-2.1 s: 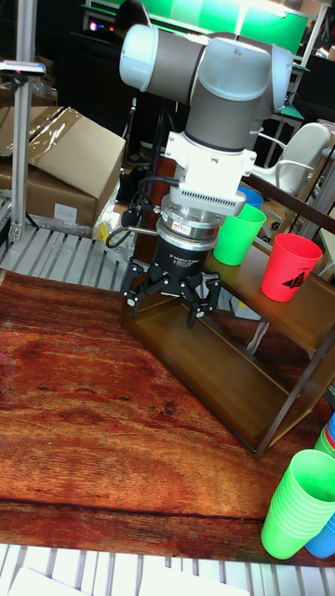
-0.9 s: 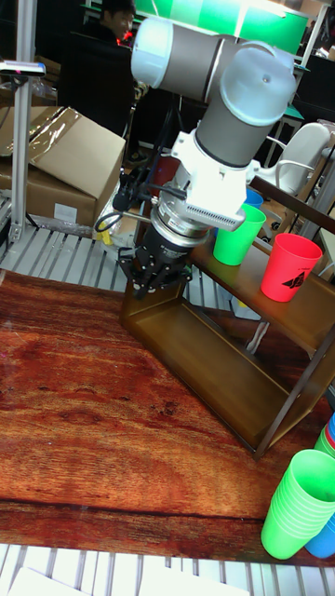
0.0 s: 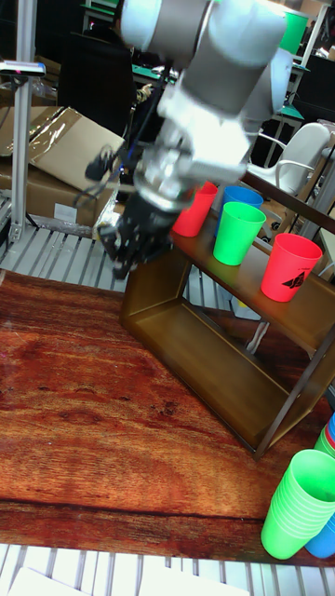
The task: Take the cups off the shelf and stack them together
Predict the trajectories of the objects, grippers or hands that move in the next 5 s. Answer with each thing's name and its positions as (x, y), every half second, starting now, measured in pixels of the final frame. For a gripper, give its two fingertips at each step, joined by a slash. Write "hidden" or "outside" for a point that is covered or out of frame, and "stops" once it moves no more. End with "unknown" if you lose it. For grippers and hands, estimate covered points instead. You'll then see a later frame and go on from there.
black two-finger gripper: (117, 277)/(123, 277) (148, 233)/(154, 232) (162, 222)/(167, 220) (174, 218)/(180, 216) (189, 226)/(195, 223) (193, 210)/(200, 207) (194, 199)/(203, 195) (189, 198)/(199, 192) (185, 198)/(195, 191) (184, 200)/(195, 193) (185, 203)/(193, 198)

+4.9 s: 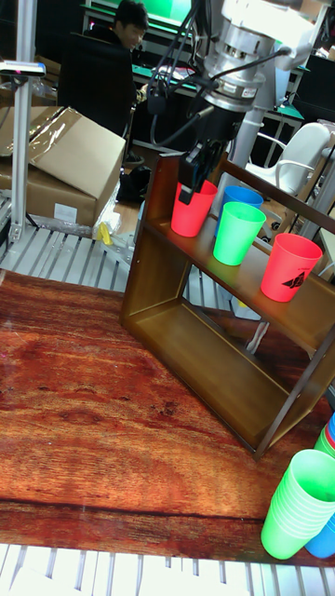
red plastic cup: (193, 206) (193, 208) (197, 208) (178, 223) (157, 254) (158, 262) (155, 259) (146, 266) (124, 286) (102, 306) (93, 316)
black two-finger gripper: (184, 203)/(194, 196) (187, 205)/(191, 202) (190, 202)/(193, 200) (177, 214)/(179, 211) (159, 244)/(162, 240) (159, 253)/(161, 250) (153, 250)/(157, 247) (142, 257)/(146, 255) (118, 279)/(122, 276) (95, 300)/(98, 297) (84, 311)/(88, 308)

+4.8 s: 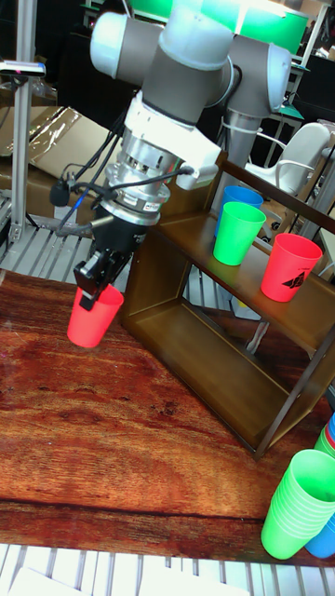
red plastic cup: (94, 314) (92, 320) (88, 337) (80, 370) (79, 382) (83, 378) (87, 373) (90, 371) stops
black two-finger gripper: (85, 309)/(89, 306) (83, 315)/(86, 312) (79, 328)/(84, 324) (73, 353)/(81, 348) (76, 356)/(85, 350) (88, 336)/(98, 331) (101, 316)/(110, 311) (111, 301)/(120, 296) (125, 284)/(131, 281) (139, 265)/(145, 262) (161, 232)/(170, 229)

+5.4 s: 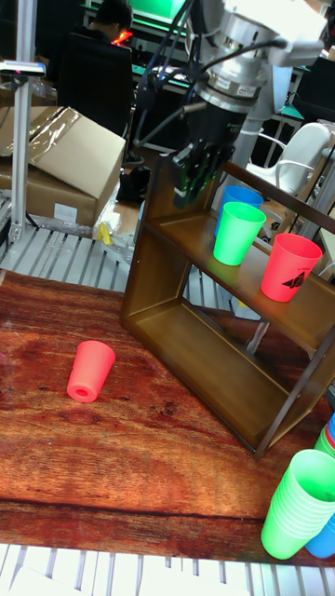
black two-finger gripper: (178, 206)/(190, 203) (187, 204)/(197, 201) (198, 201)/(205, 198) (203, 199)/(209, 196) (205, 196)/(211, 193) (207, 193)/(212, 190) (210, 193)/(217, 190) (214, 195)/(223, 192) (218, 198)/(230, 195) (220, 200)/(232, 196) (220, 202)/(231, 199)

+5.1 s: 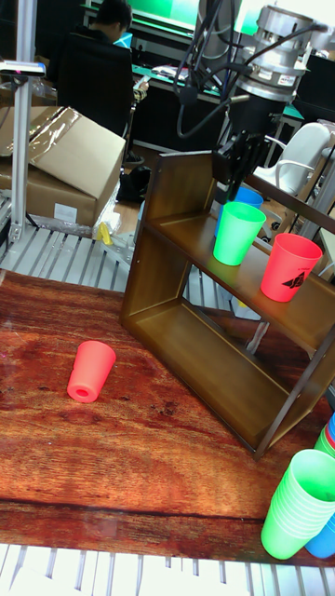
blue plastic cup: (237, 213) (237, 213) (237, 213) (237, 213) (235, 212) (232, 212) (227, 203) (219, 201) (189, 215) (171, 228) (167, 233)
black two-finger gripper: (220, 203)/(230, 199) (225, 195)/(236, 191) (226, 195)/(237, 191) (221, 202)/(233, 197) (222, 203)/(230, 199) (223, 204)/(227, 202) (220, 196)/(224, 193) (213, 193)/(217, 191) (189, 204)/(192, 202) (175, 217)/(177, 214) (169, 221)/(172, 219)

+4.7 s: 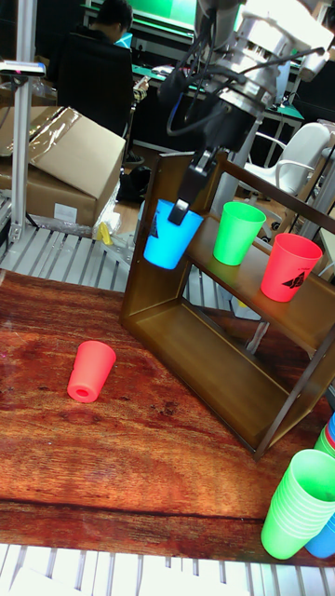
blue plastic cup: (171, 234) (165, 232) (160, 231) (159, 258) (157, 286) (154, 292) (150, 299) (147, 317) (143, 346) (147, 361) (158, 367)
black two-finger gripper: (174, 223)/(177, 220) (166, 220)/(169, 218) (159, 218)/(163, 215) (157, 248)/(160, 245) (154, 278)/(158, 274) (150, 283)/(153, 279) (144, 289)/(148, 286) (140, 309)/(144, 306) (135, 341)/(139, 337) (139, 357)/(143, 353) (150, 363)/(153, 360)

